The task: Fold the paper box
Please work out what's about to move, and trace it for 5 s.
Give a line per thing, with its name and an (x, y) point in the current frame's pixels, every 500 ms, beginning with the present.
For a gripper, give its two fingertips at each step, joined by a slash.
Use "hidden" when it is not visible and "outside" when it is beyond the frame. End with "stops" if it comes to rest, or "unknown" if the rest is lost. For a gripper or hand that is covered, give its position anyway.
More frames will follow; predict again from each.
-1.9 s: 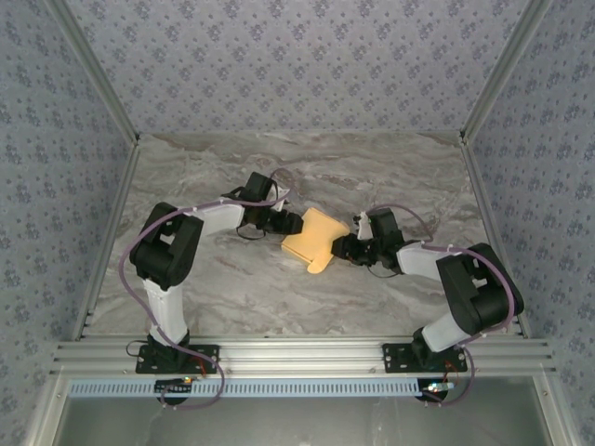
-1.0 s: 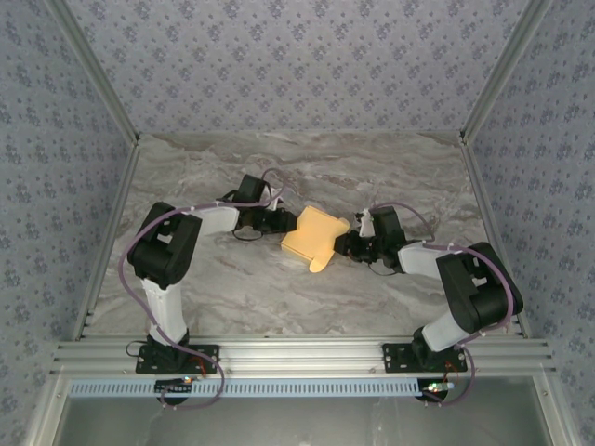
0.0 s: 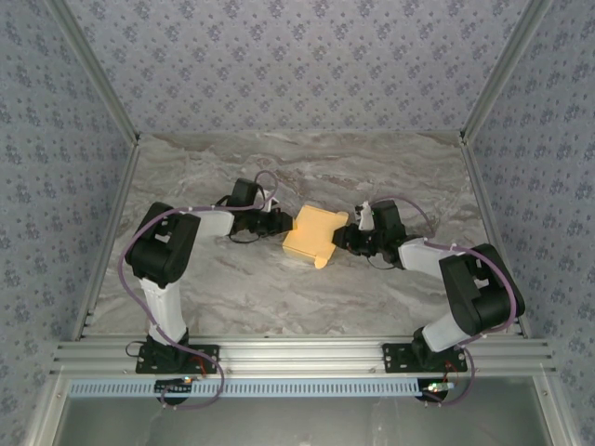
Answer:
yellow paper box: (315, 236) (312, 234) (310, 232) (306, 228) (303, 224) (301, 220) (301, 220) (301, 219) (302, 218) (304, 221) (305, 229)
robot's left gripper: (292, 228)/(295, 228) (292, 230)/(294, 229) (291, 230)/(294, 229) (289, 230)/(294, 228) (277, 225)/(287, 222) (257, 233)/(276, 236) (279, 232)/(302, 243) (286, 226)/(305, 235) (292, 225)/(303, 231) (285, 222)/(294, 229) (284, 228)/(290, 238)
robot's right gripper: (331, 239)/(334, 241) (328, 232)/(330, 233) (323, 227)/(324, 228) (314, 222)/(316, 223) (306, 217)/(308, 217) (302, 212)/(304, 213) (302, 211)/(303, 212) (302, 211)/(303, 212) (305, 209)/(310, 212) (326, 194)/(339, 195) (334, 200)/(348, 197)

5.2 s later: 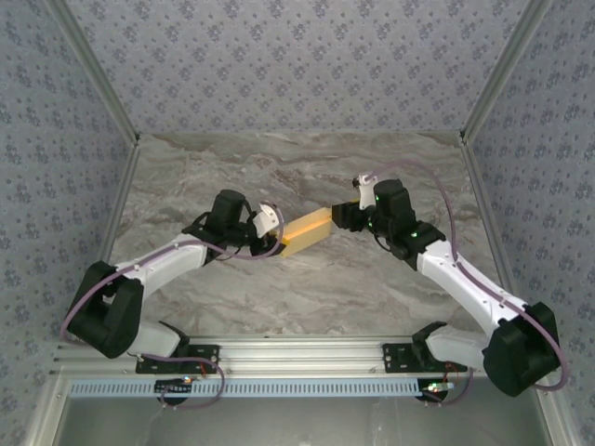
yellow paper box: (306, 232) (310, 242) (310, 246) (310, 247) (310, 246) stops
robot's right gripper: (334, 207)/(349, 204) (351, 220)/(368, 215) (347, 235)/(364, 230) (345, 235)/(361, 230) (342, 236)/(355, 227) (337, 236)/(346, 228) (338, 227)/(342, 224) stops

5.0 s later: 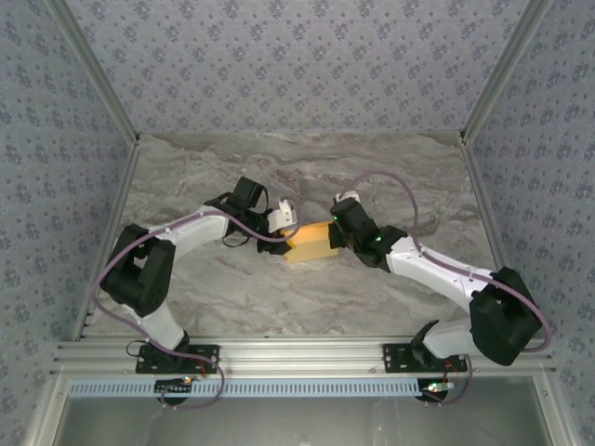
robot's left gripper: (292, 236)/(293, 247) (292, 237)/(294, 247) (291, 235)/(294, 248) (289, 229)/(293, 246) (278, 226)/(287, 237) (280, 234)/(282, 235) (281, 232)/(281, 232) (285, 231)/(285, 231) (287, 231)/(287, 231) (288, 235)/(290, 235) (284, 240)/(296, 242)

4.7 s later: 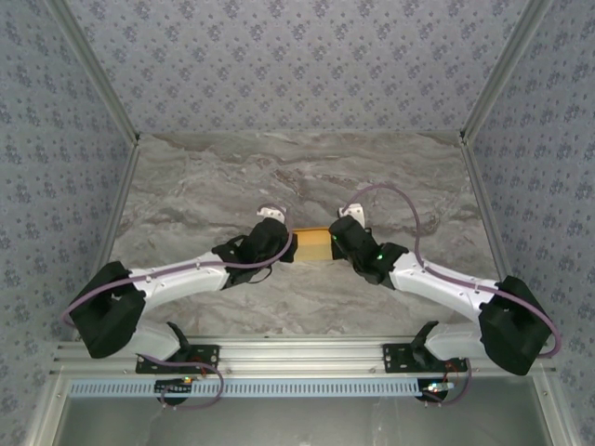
robot's left gripper: (288, 237)/(293, 237) (280, 238)/(296, 240) (273, 225)/(289, 224) (277, 229)/(292, 227) (278, 234)/(292, 232) (278, 234)/(292, 232) (278, 234)/(293, 233) (279, 238)/(294, 237) stops
robot's right gripper: (344, 233)/(344, 233) (343, 234)/(344, 234) (343, 234)/(344, 234) (342, 235)/(345, 234) (336, 240)/(351, 237) (334, 222)/(354, 219) (338, 227)/(355, 226) (338, 232)/(354, 231) (334, 234)/(350, 234) (342, 232)/(355, 234) (343, 239)/(350, 241)

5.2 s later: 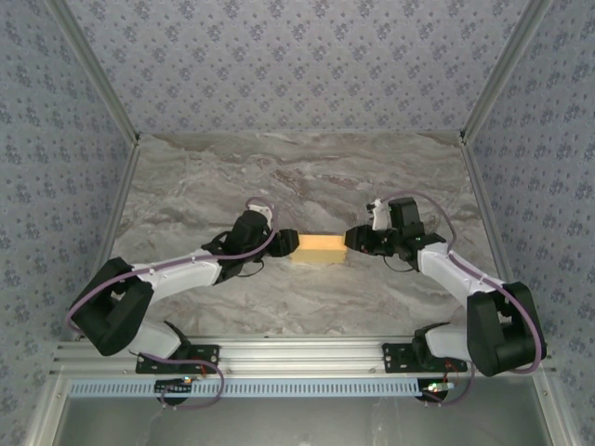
yellow paper box: (319, 248) (318, 248) (318, 247) (319, 248) (316, 248) (313, 238) (310, 226) (309, 226) (309, 231) (309, 235) (306, 235)
robot's left gripper: (281, 237)/(296, 237) (281, 239)/(296, 237) (280, 239)/(296, 237) (281, 236)/(299, 234) (285, 243)/(298, 241) (284, 238)/(296, 236) (281, 217)/(293, 215) (281, 222)/(295, 221) (280, 243)/(296, 243) (279, 242)/(297, 242) (277, 231)/(294, 229)
robot's right gripper: (344, 240)/(349, 242) (344, 240)/(347, 241) (343, 236)/(349, 238) (343, 237)/(356, 240) (338, 240)/(348, 242) (332, 228)/(340, 230) (327, 210)/(335, 211) (327, 223)/(336, 222) (326, 245)/(335, 243) (323, 244)/(338, 240) (321, 236)/(335, 235)

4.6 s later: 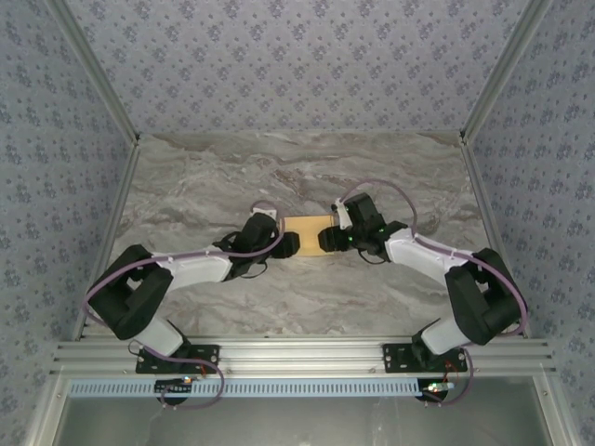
robot's left gripper: (277, 240)/(295, 239) (278, 232)/(294, 230) (268, 229)/(286, 226) (219, 212)/(252, 212) (175, 211)/(209, 208) (168, 209)/(201, 207) (174, 214)/(205, 213) stops
robot's right gripper: (322, 239)/(338, 236) (319, 235)/(333, 234) (322, 228)/(338, 226) (360, 202)/(396, 195) (400, 213)/(435, 214) (398, 215)/(431, 217) stops

